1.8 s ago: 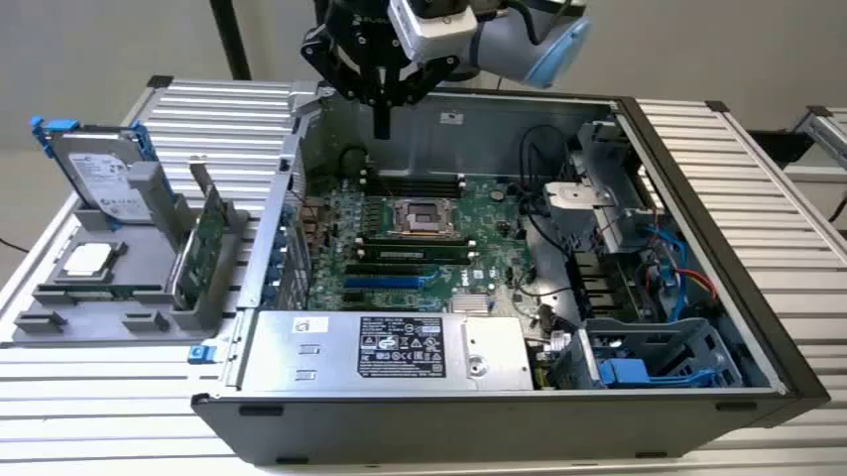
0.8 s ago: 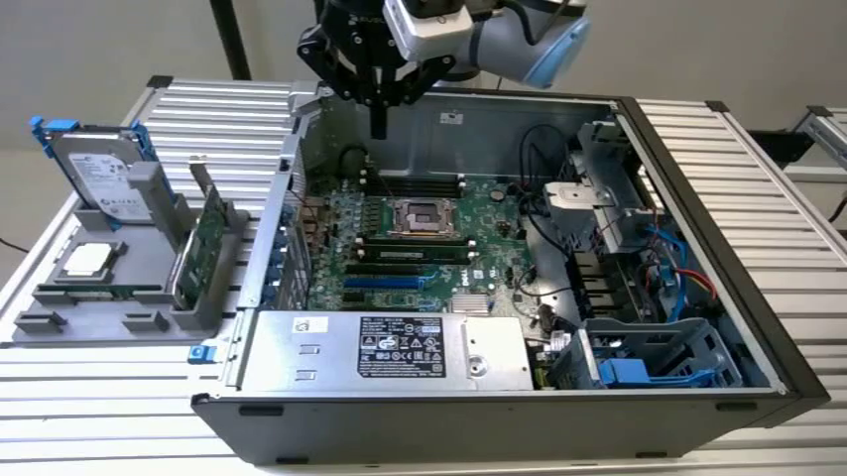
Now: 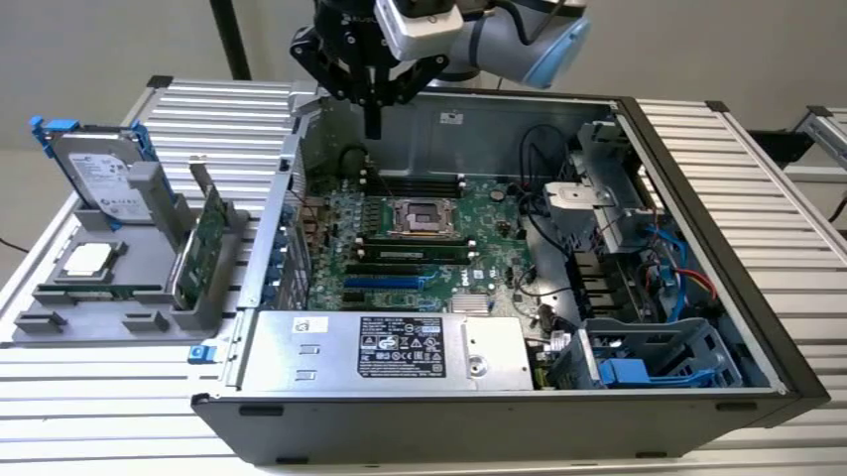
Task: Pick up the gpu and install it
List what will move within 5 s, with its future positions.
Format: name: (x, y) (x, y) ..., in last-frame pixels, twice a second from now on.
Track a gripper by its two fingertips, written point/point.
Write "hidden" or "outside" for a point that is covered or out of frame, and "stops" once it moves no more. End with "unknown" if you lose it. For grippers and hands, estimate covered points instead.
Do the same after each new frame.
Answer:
gripper: (373, 135)/(373, 135) (371, 135)/(371, 135) (366, 135)/(366, 135) (359, 135)/(359, 135) (354, 135)/(354, 135) (349, 135)/(349, 135) (343, 135)/(343, 135) (338, 134)/(338, 134) (333, 134)/(333, 134) (327, 134)/(327, 134) (322, 134)/(322, 134)

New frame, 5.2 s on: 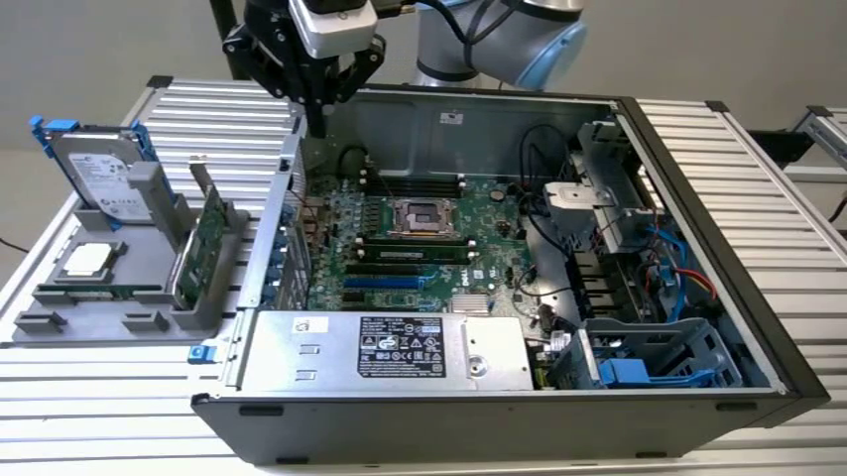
gripper: (320, 134)/(320, 134) (315, 134)/(315, 134) (310, 134)/(310, 134) (305, 134)/(305, 134) (301, 134)/(301, 134) (296, 133)/(296, 133) (291, 133)/(291, 133) (286, 133)/(286, 133) (281, 133)/(281, 133) (276, 133)/(276, 133) (271, 133)/(271, 133)

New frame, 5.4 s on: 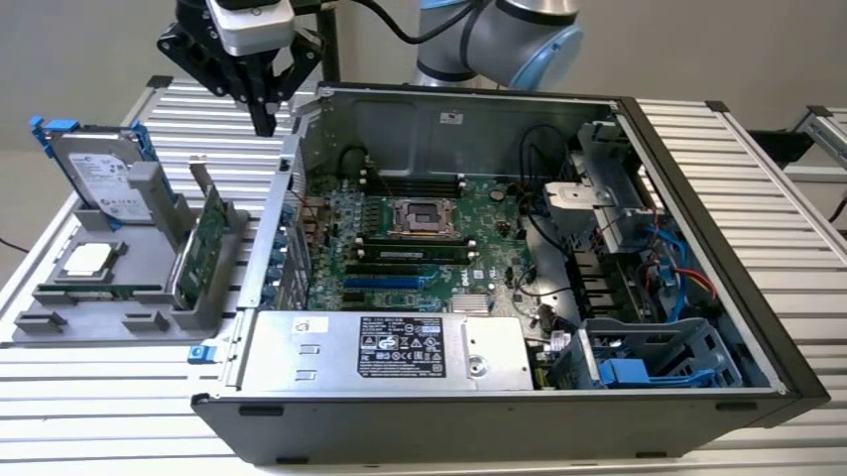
gripper: (267, 133)/(267, 133) (263, 133)/(263, 133) (257, 132)/(257, 132) (252, 132)/(252, 132) (247, 132)/(247, 132) (241, 132)/(241, 132) (234, 132)/(234, 132) (229, 132)/(229, 132) (223, 131)/(223, 131) (218, 131)/(218, 131) (213, 131)/(213, 131)

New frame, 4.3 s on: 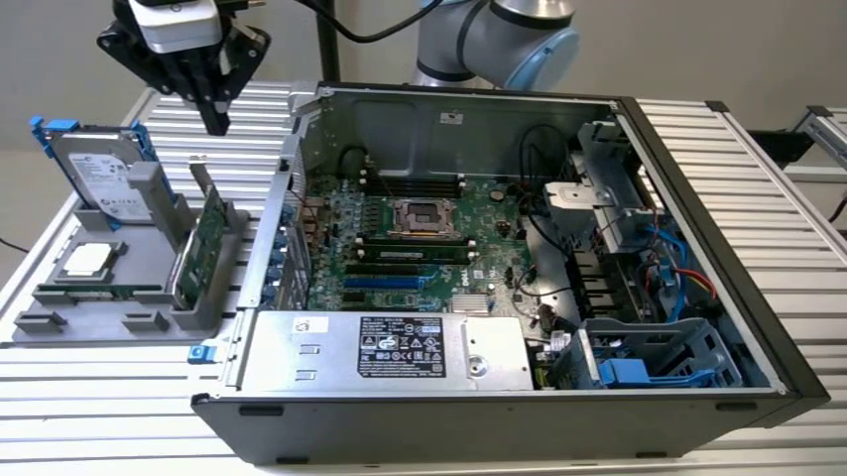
gripper: (220, 131)/(220, 131) (215, 131)/(215, 131) (210, 131)/(210, 131) (204, 131)/(204, 131) (198, 131)/(198, 131) (191, 131)/(191, 131) (184, 131)/(184, 131) (178, 130)/(178, 130) (171, 131)/(171, 131) (164, 131)/(164, 131) (157, 132)/(157, 132)

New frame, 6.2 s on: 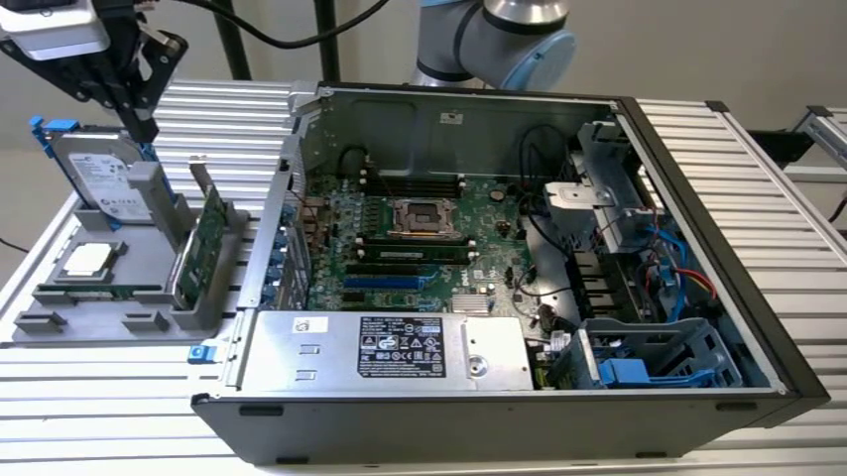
gripper: (147, 139)/(147, 139) (141, 143)/(141, 143) (136, 147)/(136, 147) (130, 151)/(130, 151) (126, 153)/(126, 153) (124, 153)/(124, 153) (123, 153)/(123, 153) (123, 153)/(123, 153) (124, 153)/(124, 153) (124, 153)/(124, 153) (168, 143)/(63, 139)

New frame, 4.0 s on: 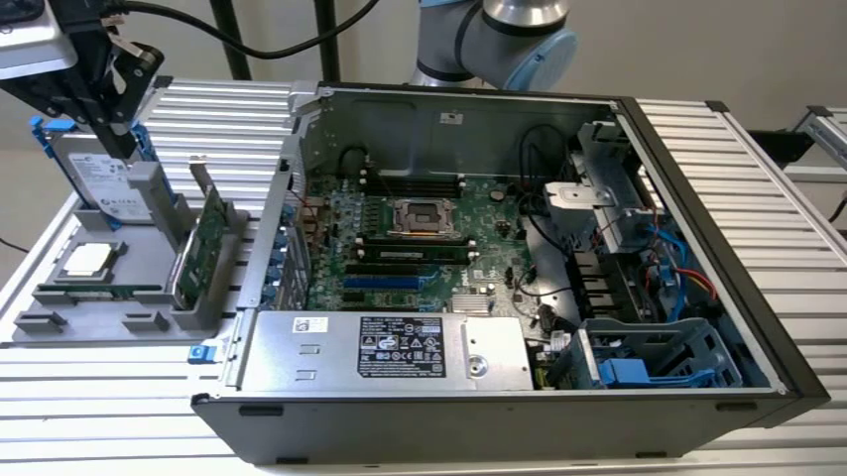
gripper: (124, 153)/(124, 153) (124, 153)/(124, 153) (168, 143)/(63, 139) (169, 144)/(63, 139) (169, 145)/(64, 141) (170, 148)/(66, 144) (172, 151)/(68, 146) stops

